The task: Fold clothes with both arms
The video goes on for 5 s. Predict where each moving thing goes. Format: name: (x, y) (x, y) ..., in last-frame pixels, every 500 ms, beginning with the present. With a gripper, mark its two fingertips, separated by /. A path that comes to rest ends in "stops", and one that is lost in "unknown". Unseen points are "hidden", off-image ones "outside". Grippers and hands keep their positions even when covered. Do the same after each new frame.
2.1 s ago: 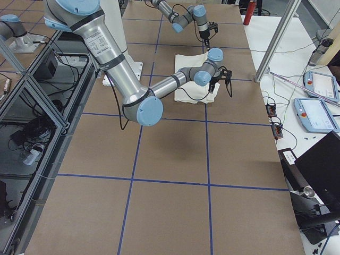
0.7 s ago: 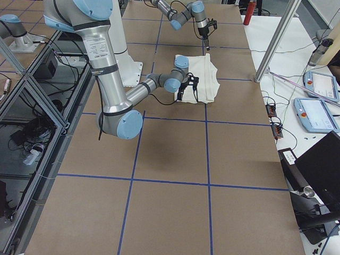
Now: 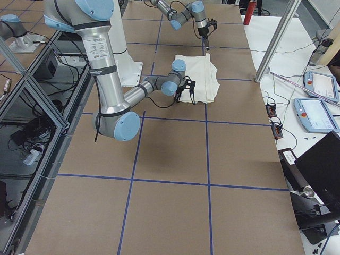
cream shirt: (196, 79) (187, 82) (178, 85) (169, 89) (168, 89) (168, 89) (168, 89) (168, 89) (169, 88) (171, 87) (173, 86)
robot's left gripper: (208, 46)/(208, 51) (208, 46)/(208, 51) (208, 45)/(208, 51) (207, 46)/(207, 51) (192, 51)/(193, 56) (168, 60)/(171, 65) (166, 62)/(168, 66) (169, 62)/(171, 66) (169, 63)/(171, 66) (170, 65)/(170, 65) (181, 63)/(181, 63)
robot's right gripper: (180, 96)/(178, 103) (176, 98)/(176, 99) (149, 97)/(149, 97) (132, 93)/(131, 97) (150, 81)/(147, 92) (163, 76)/(160, 88) stops

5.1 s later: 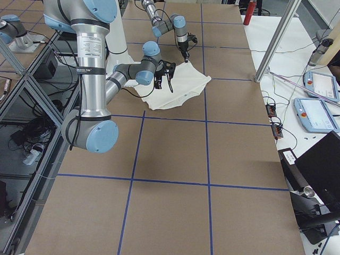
cream shirt: (173, 86) (181, 83) (190, 80) stops
robot's left gripper: (186, 63)/(186, 63) (207, 61)/(207, 61) (216, 65)/(216, 66) (218, 66)/(218, 66) (218, 64)/(219, 66) (215, 56)/(217, 61) (206, 46)/(207, 51) (197, 38)/(197, 43) stops
robot's right gripper: (164, 76)/(161, 88) (165, 77)/(161, 89) (165, 77)/(161, 89) (165, 78)/(162, 89) (165, 81)/(162, 93) (166, 84)/(163, 95) (167, 82)/(164, 91) (165, 82)/(163, 90) (164, 81)/(162, 88) (162, 83)/(161, 91) (161, 86)/(160, 92)

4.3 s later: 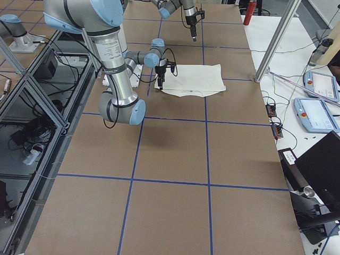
robot's left gripper: (196, 37)/(195, 42) (195, 38)/(195, 42) (195, 38)/(194, 42) (194, 38)/(194, 43) (193, 40)/(192, 44) (191, 41)/(190, 46) (190, 42)/(190, 46) (177, 52)/(179, 55) (161, 61)/(164, 65) (158, 63)/(161, 68) (158, 64)/(161, 68)
robot's right gripper: (163, 82)/(161, 90) (162, 84)/(160, 91) (161, 87)/(160, 93) (162, 88)/(161, 94) (163, 91)/(162, 97) (164, 95)/(164, 100) (171, 91)/(171, 96) (171, 76)/(171, 83) (168, 71)/(167, 80) stops

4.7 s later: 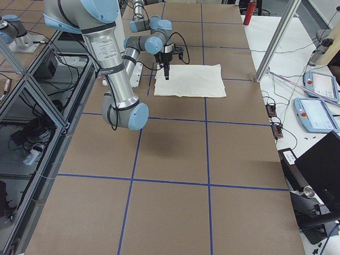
robot's right gripper: (168, 71)/(167, 80) (168, 72)/(167, 80) (168, 72)/(167, 80) (168, 72)/(167, 80) (167, 72)/(167, 80) (165, 72)/(162, 80) (164, 76)/(158, 84) (166, 81)/(159, 88) (164, 84)/(157, 91) stops

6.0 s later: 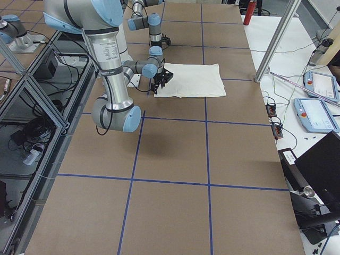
cream shirt: (190, 81) (190, 81) (190, 81) (189, 81) (190, 80) (181, 77) (179, 76) (180, 76) (183, 76) (189, 77) (194, 78)
robot's left gripper: (159, 66)/(159, 66) (159, 66)/(159, 66) (159, 66)/(159, 66) (159, 66)/(159, 66) (158, 64)/(158, 64) (152, 55)/(152, 55) (145, 49)/(145, 49) (156, 49)/(156, 49) (176, 50)/(176, 50) (189, 54)/(189, 54) (198, 56)/(198, 56)
robot's right gripper: (163, 87)/(156, 94) (163, 87)/(156, 94) (162, 88)/(157, 94) (161, 90)/(161, 90) (162, 84)/(162, 84) (158, 75)/(158, 75) (150, 71)/(150, 71) (159, 74)/(159, 75) (179, 74)/(179, 74) (192, 74)/(191, 74) (204, 79)/(203, 80)

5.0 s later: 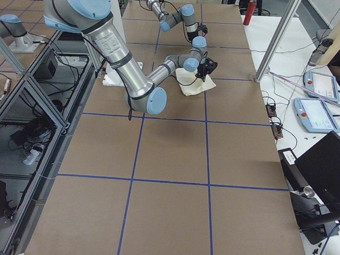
robot's left gripper: (197, 56)/(197, 56) (200, 57)/(202, 59) (207, 46)/(209, 51) (207, 37)/(208, 41) (207, 37)/(208, 41) (206, 37)/(208, 41) (205, 38)/(207, 42) (189, 53)/(191, 56) (185, 60)/(187, 61) (189, 62)/(190, 64) (187, 66)/(189, 67)
robot's right gripper: (203, 79)/(203, 79) (214, 74)/(209, 80) (212, 68)/(205, 77) (194, 75)/(189, 82) (196, 79)/(194, 85) (208, 82)/(206, 88) (217, 83)/(217, 90) (225, 79)/(225, 86) (229, 80)/(229, 89) stops

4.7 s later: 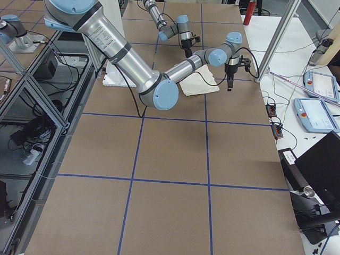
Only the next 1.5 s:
robot's left gripper: (189, 63)/(191, 65) (184, 68)/(186, 69) (177, 71)/(178, 72) (168, 70)/(169, 71)

